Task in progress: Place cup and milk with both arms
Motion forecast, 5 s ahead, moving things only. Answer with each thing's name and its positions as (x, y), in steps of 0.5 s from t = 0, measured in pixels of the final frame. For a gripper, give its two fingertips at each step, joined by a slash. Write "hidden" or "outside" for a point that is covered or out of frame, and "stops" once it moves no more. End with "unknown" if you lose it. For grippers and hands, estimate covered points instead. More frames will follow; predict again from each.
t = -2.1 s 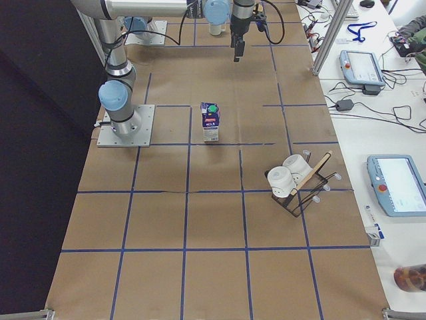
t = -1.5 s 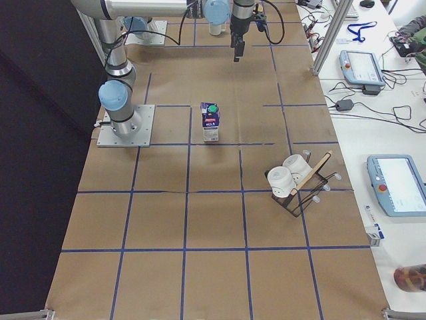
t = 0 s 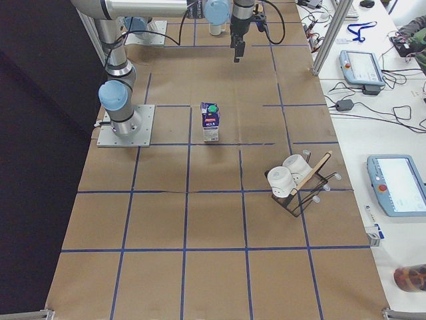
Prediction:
white mug: (216, 27) (216, 27) (216, 27) (216, 27) (216, 27) (216, 27) (216, 27) (216, 27) (218, 25) hidden (256, 41)
robot's left gripper: outside outside outside/(212, 5) (217, 4)/(215, 12) (218, 9)/(216, 17) (217, 12)/(215, 19) (217, 16)/(215, 20) (216, 18)/(216, 18) (224, 13)/(224, 13) (239, 13)/(238, 14) (251, 26)/(251, 26)

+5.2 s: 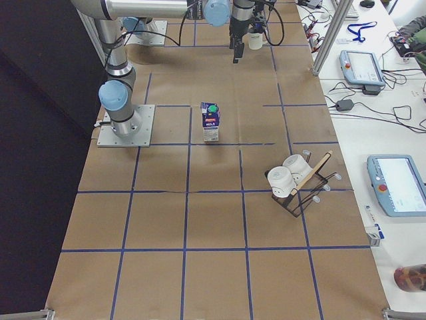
white mug: (256, 41) (259, 51) (263, 60) stops
robot's left gripper: (256, 31)/(255, 31) (266, 46)/(265, 46) (264, 54)/(264, 55) (263, 54)/(263, 54) (262, 53)/(262, 53) (262, 52)/(261, 54) (263, 43)/(259, 50) (254, 17)/(248, 26) outside/(227, 1) outside outside
robot's right gripper: (232, 49)/(235, 62) (229, 51)/(232, 64) (229, 51)/(232, 64) (230, 57)/(234, 71) (224, 70)/(228, 86) (220, 80)/(224, 96) (218, 84)/(222, 101) (218, 94)/(221, 110) (213, 100)/(217, 116) (209, 103)/(212, 119) (208, 108)/(210, 119)

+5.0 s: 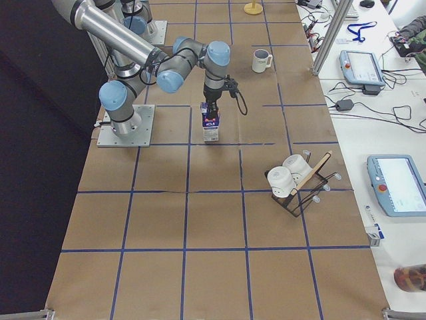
blue and white milk carton: (210, 122) (217, 117) (225, 112) (236, 102) (255, 83) (272, 63) (271, 62) (269, 62) (266, 63) stops
robot's right gripper: (208, 108)/(210, 119) (209, 110)/(210, 117) (219, 103)/(221, 111) (233, 91)/(234, 99) (253, 68)/(255, 75) (275, 48)/(277, 54) (277, 49)/(278, 54) (270, 50)/(271, 55) (267, 51)/(269, 56) (269, 46)/(271, 56) (268, 39)/(272, 50)

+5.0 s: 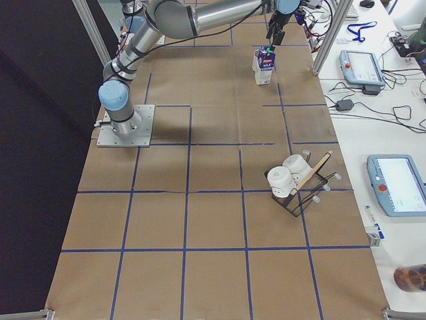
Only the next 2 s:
robot's right gripper: (268, 39)/(271, 50) (259, 32)/(262, 44) (243, 34)/(245, 46) (229, 44)/(229, 58) (221, 45)/(219, 58)

